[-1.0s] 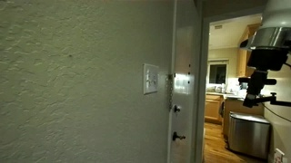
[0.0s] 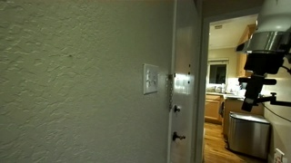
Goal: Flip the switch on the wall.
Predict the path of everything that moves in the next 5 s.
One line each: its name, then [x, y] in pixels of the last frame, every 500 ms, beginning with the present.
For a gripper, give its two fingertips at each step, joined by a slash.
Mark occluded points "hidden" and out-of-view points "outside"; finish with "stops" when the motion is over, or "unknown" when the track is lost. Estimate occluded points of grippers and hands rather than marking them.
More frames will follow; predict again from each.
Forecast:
gripper: [247, 105]/[246, 110] [229, 112]/[226, 119] [206, 109]/[200, 115] [199, 105]/[192, 111] [195, 105]/[188, 110] [183, 98]/[175, 103] [171, 92]/[165, 95] [166, 86]/[160, 88] [162, 84]/[158, 85] [161, 82]/[156, 83] [159, 82]/[154, 83]

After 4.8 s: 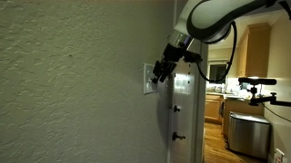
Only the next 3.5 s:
gripper: [161, 82]/[154, 83] [157, 82]/[155, 82] [156, 82]/[155, 82] [157, 81]/[156, 81] [157, 79]/[156, 79] [162, 68]/[161, 68] [168, 77]/[165, 77] [182, 97]/[176, 100]

